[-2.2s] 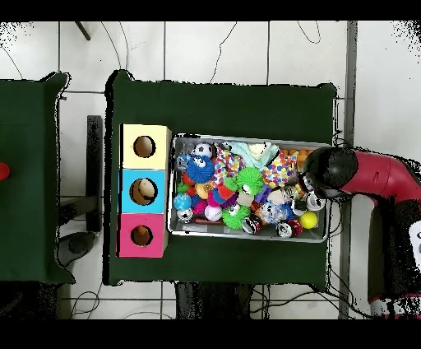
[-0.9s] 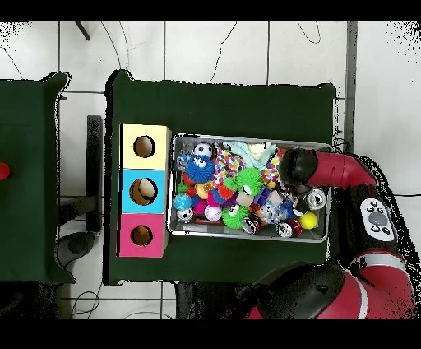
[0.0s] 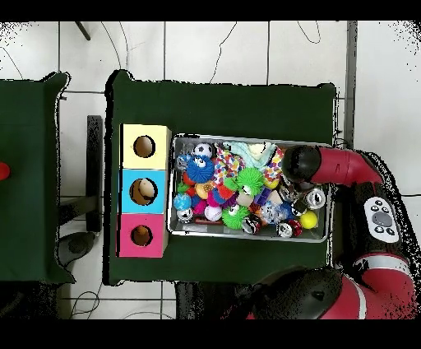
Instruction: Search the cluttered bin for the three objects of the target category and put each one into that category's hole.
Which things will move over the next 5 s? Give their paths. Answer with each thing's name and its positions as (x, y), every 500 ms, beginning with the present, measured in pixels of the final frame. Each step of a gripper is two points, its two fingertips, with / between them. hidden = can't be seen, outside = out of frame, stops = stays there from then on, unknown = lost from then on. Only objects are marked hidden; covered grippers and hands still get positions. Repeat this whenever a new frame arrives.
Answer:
crushed metal can: (293, 198) (293, 197) (293, 197) (292, 196) (291, 195) (291, 195) (291, 195) (292, 195) (297, 194) (300, 192) (301, 191)
silver drink can: (315, 198) (314, 199) (314, 199) (314, 201) (313, 203) (313, 203) (314, 202) (314, 203) (313, 213) (313, 212) (314, 209)
gripper: (291, 182)/(302, 176) (298, 180)/(309, 174) (298, 182)/(309, 176) (302, 188)/(313, 182) (302, 188)/(313, 182) (303, 188)/(312, 183) (308, 185)/(308, 185) (308, 185)/(308, 185) (315, 195)/(315, 195) (328, 201)/(328, 201) (320, 193)/(320, 193)

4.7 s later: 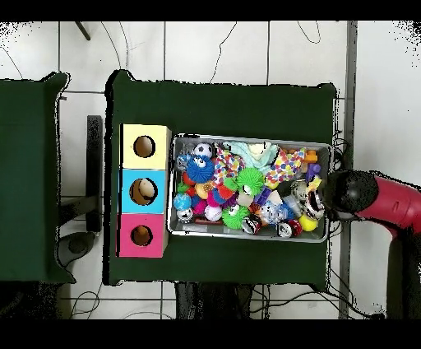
yellow and purple toy: (315, 183) (316, 173) (316, 171) hidden (316, 171) (316, 171) (316, 171) (316, 171) (319, 171) stops
gripper: (325, 199)/(325, 199) (320, 186)/(320, 186) (313, 176)/(313, 176) (281, 171)/(281, 171) (273, 177)/(273, 177) (287, 180)/(287, 180) (292, 180)/(292, 180) (299, 179)/(299, 179) (310, 172)/(310, 172) (317, 170)/(317, 170) (317, 172)/(317, 172)

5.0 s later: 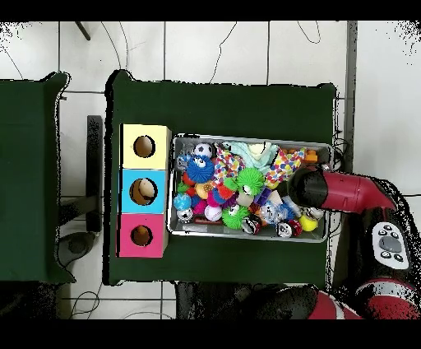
crushed metal can: hidden hidden hidden hidden hidden hidden hidden hidden (307, 191) (323, 194) (324, 196)
yellow and purple toy: (321, 171) (321, 172) hidden hidden hidden hidden hidden hidden hidden hidden (346, 185)
gripper: (317, 172)/(317, 172) (308, 180)/(320, 175) (309, 179)/(320, 173) (313, 179)/(324, 172) (321, 189)/(332, 182) (325, 186)/(325, 186) (325, 185)/(325, 185) (327, 187)/(327, 187) (336, 191)/(336, 191) (348, 190)/(348, 190) (348, 194)/(348, 194)

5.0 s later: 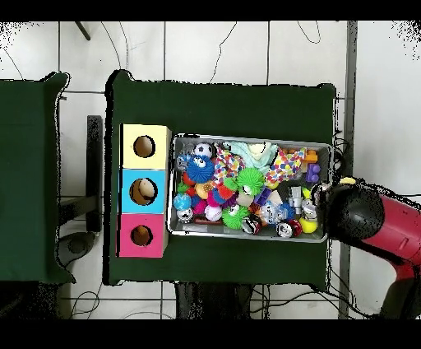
crushed metal can: (324, 196) (309, 190) (295, 185) (286, 185) (277, 182) (270, 177) (264, 173) (257, 167) hidden hidden hidden
yellow and purple toy: (346, 185) (335, 182) (320, 175) (311, 174) (301, 170) (293, 165) (287, 159) (279, 149) (277, 142) stops
gripper: (348, 194)/(348, 194) (337, 192)/(337, 192) (322, 186)/(322, 186) (311, 186)/(311, 186) (302, 183)/(302, 183) (293, 176)/(293, 176) (287, 172)/(287, 172) (280, 162)/(280, 162) (280, 154)/(280, 154) stops

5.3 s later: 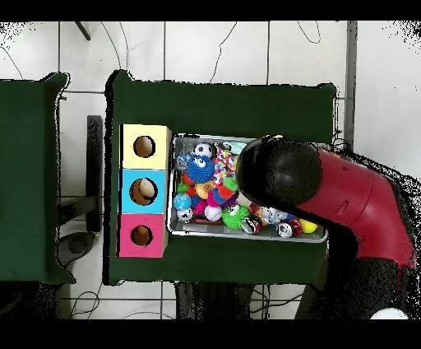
yellow and purple toy: (275, 142) (273, 142) (268, 139) hidden hidden hidden hidden hidden hidden hidden (292, 122)
gripper: (278, 154)/(278, 154) (276, 154)/(276, 154) (270, 152)/(270, 152) (267, 151)/(267, 151) (269, 151)/(269, 151) (270, 146)/(270, 146) (269, 140)/(269, 140) (259, 132)/(259, 132) (248, 131)/(248, 131) (252, 131)/(252, 131) (284, 133)/(284, 133)

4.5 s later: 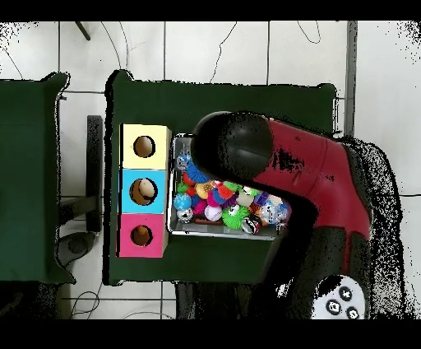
crushed metal can: hidden (267, 136) (264, 136) hidden hidden hidden (235, 194) (238, 190) hidden hidden hidden
yellow and purple toy: hidden (292, 122) (289, 121) hidden hidden hidden (248, 196) (251, 190) hidden hidden hidden
gripper: (252, 131)/(252, 131) (282, 132)/(282, 132) (295, 134)/(295, 134) (275, 133)/(275, 133) (262, 135)/(262, 135) (265, 140)/(265, 140) (257, 174)/(257, 174) (254, 192)/(254, 192) (276, 148)/(276, 148) (282, 132)/(282, 132) (270, 141)/(270, 141)

